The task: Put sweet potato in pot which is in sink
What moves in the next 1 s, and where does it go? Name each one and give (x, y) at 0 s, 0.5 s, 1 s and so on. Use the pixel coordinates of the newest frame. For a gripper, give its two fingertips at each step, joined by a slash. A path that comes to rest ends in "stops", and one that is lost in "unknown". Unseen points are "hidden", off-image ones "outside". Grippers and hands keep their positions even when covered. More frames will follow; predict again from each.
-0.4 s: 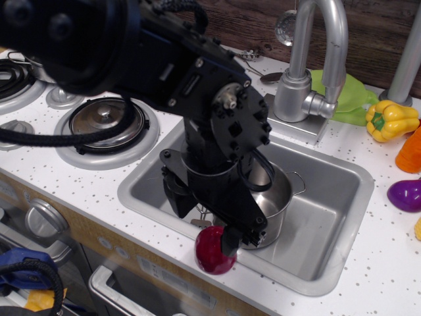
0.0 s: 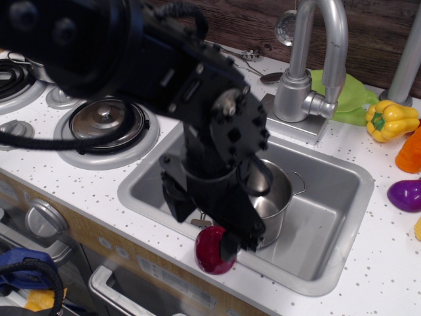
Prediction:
black robot gripper: (180, 222)/(226, 261) (183, 239)/(224, 272) (182, 244)/(219, 273)

